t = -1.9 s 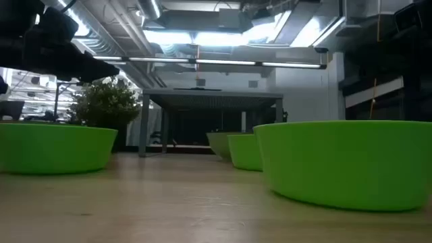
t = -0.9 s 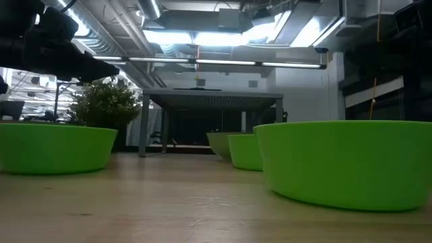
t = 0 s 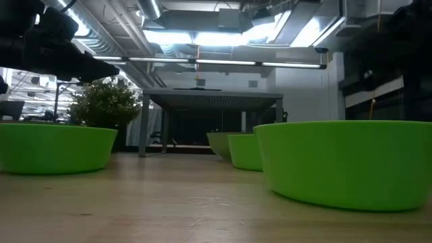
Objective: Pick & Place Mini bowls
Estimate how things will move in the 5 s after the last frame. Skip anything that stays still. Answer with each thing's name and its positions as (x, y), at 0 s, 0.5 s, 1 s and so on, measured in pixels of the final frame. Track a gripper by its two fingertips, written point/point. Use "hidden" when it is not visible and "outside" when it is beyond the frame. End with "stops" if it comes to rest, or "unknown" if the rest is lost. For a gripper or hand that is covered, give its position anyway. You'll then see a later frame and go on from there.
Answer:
green flat-bottomed mini bowl: hidden hidden hidden hidden hidden hidden hidden hidden hidden (343, 115) (323, 81)
robot's right gripper: (357, 45)/(348, 56) (352, 43)/(347, 59) (333, 45)/(330, 56) (308, 40)/(308, 45) (306, 60)/(307, 66) (303, 108)/(304, 108) (305, 137)/(306, 133) (307, 147)/(308, 143) (312, 142)/(312, 141) (336, 107)/(336, 107) (337, 82)/(337, 82)

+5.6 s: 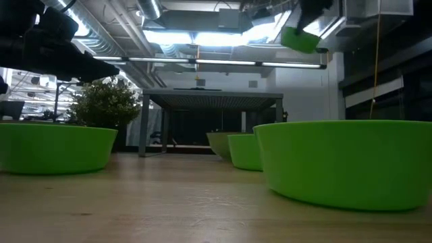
green flat-bottomed mini bowl: (300, 41) (261, 29) (244, 57) (246, 84) (247, 87) (248, 90) stops
robot's right gripper: (294, 33)/(294, 33) (259, 28)/(259, 28) (244, 55)/(244, 55) (245, 81)/(245, 81) (246, 83)/(246, 83) (247, 83)/(247, 82) (243, 64)/(246, 65) (233, 36)/(238, 42) (231, 8)/(238, 20) outside outside

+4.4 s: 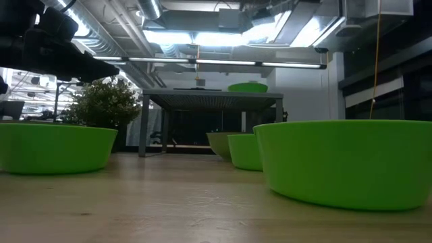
green rounded footed bowl: hidden hidden hidden hidden hidden hidden hidden hidden hidden (429, 15) (375, 5)

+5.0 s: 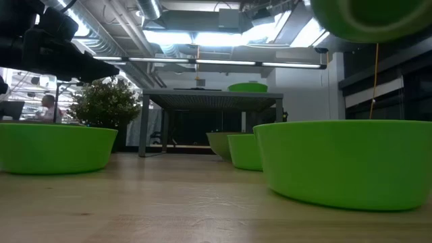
green rounded footed bowl: (375, 5) (278, 4) (219, 21) (197, 35) (200, 45) (203, 43) (194, 61) (196, 72) (196, 77) stops
robot's right gripper: outside outside outside (194, 27)/(194, 28) (193, 30)/(194, 31) (199, 32)/(199, 32) (190, 56)/(191, 56) (193, 73)/(193, 73) stops

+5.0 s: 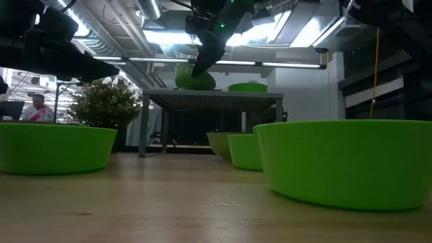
robot's right gripper: (194, 75)/(194, 75) (193, 74)/(194, 75) (188, 57)/(190, 58) (187, 46)/(190, 51) (224, 44)/(225, 50) (246, 15)/(245, 22) (255, 3)/(254, 10) (294, 58)/(291, 62) (289, 103)/(284, 104) (296, 128)/(288, 129) (304, 151)/(296, 149)

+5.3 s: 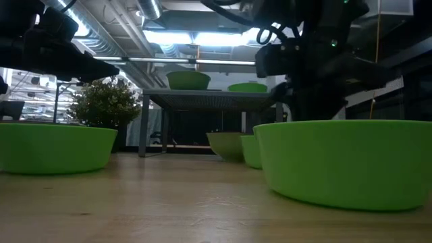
green flat-bottomed mini bowl: (279, 153) (289, 146) (290, 113) (257, 55) (237, 20) (238, 25) (241, 44) (244, 63) (247, 76) (250, 77) (251, 78)
robot's right gripper: (299, 150)/(297, 150) (303, 148)/(303, 148) (295, 103)/(295, 103) (254, 30)/(254, 30) outside (236, 19)/(236, 19) (241, 35)/(241, 35) (238, 65)/(239, 65) (243, 70)/(243, 70) stops

